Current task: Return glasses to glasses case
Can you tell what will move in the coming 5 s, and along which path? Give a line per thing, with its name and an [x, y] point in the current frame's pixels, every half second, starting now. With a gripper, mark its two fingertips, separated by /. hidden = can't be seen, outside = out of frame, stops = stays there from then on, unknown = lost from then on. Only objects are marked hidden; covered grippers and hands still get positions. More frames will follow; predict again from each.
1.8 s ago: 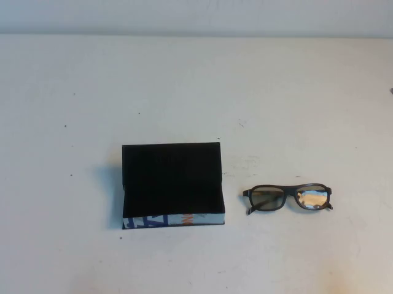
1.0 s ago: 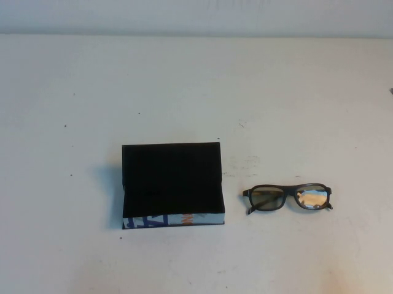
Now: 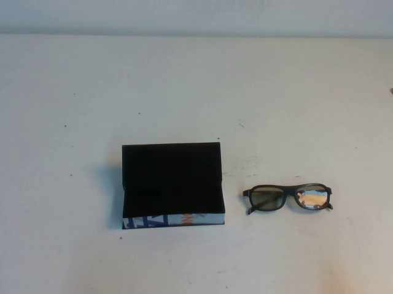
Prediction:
robot's right gripper: outside outside outside outside outside [389, 250]/[389, 250] [321, 226]/[322, 226] [312, 214]/[312, 195] [294, 205]/[292, 177] [292, 211]/[289, 183] [290, 216]/[287, 188]

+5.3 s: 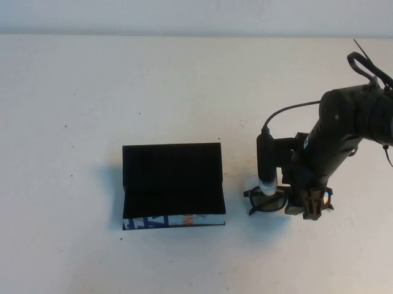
black-framed glasses: [288, 198] [289, 200] [292, 201] [265, 186] [239, 171] [201, 188] [182, 199] [178, 202] [173, 208] stops
robot's right gripper: [289, 213]/[286, 189] [289, 208]/[288, 196] [290, 208]/[289, 200] [298, 194]/[298, 193] [263, 163]/[263, 162] [179, 190]/[179, 189] [178, 204]/[178, 203] [175, 206]/[175, 205] [169, 207]/[169, 206] [171, 212]/[170, 203] [175, 208]/[174, 195]

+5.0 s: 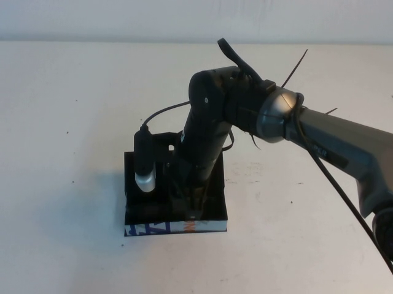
black-framed glasses: [174, 210] [176, 207] [178, 201] [177, 197] [175, 194] [174, 199] [174, 203] [176, 204] [176, 205] [176, 209] [176, 209]
robot's right gripper: [175, 208]/[174, 195] [176, 198]/[176, 197] [182, 200]/[182, 199] [174, 191]/[173, 190] [177, 187]/[177, 187] [174, 196]/[174, 195] [178, 203]/[178, 202] [179, 207]/[179, 206] [175, 208]/[175, 190] [167, 162]/[169, 158] [179, 147]/[179, 147]

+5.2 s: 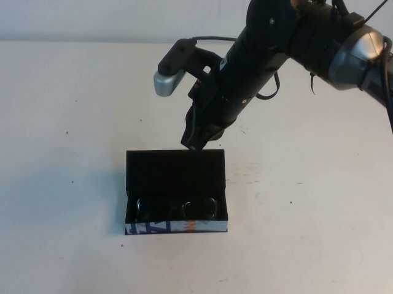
robot's left gripper: outside outside [8, 209]/[8, 209] [143, 210]/[143, 210] [171, 238]/[171, 238] [172, 243]/[172, 243] [171, 242]/[171, 242] [169, 240]/[169, 240] stops
robot's right gripper: [187, 139]/[187, 139] [188, 138]/[188, 138] [191, 138]/[191, 138] [190, 127]/[190, 127] [188, 129]/[188, 129] [190, 114]/[190, 114] [190, 139]/[190, 139] [188, 139]/[188, 139] [190, 129]/[190, 129] [190, 143]/[191, 143] [181, 142]/[181, 142]

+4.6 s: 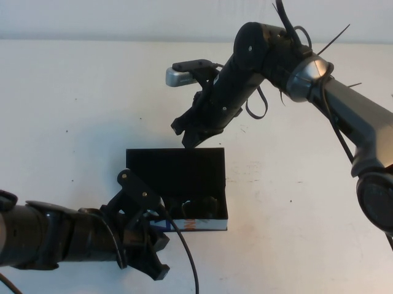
black glasses case with patterned side: [176, 190] [176, 190] [174, 192] [174, 203] stops
robot's left gripper: [170, 239]/[170, 239] [169, 239]/[169, 239] [169, 239]/[169, 239] [169, 239]/[169, 239] [166, 236]/[166, 236] [165, 222]/[165, 222] [160, 183]/[160, 183] outside outside outside outside
robot's right gripper: [188, 143]/[188, 143] [179, 142]/[179, 142] [187, 160]/[187, 160] [178, 192]/[178, 192] [182, 205]/[182, 205] [182, 205]/[182, 205] [180, 202]/[180, 202] [222, 117]/[222, 116] [381, 188]/[381, 188] outside outside

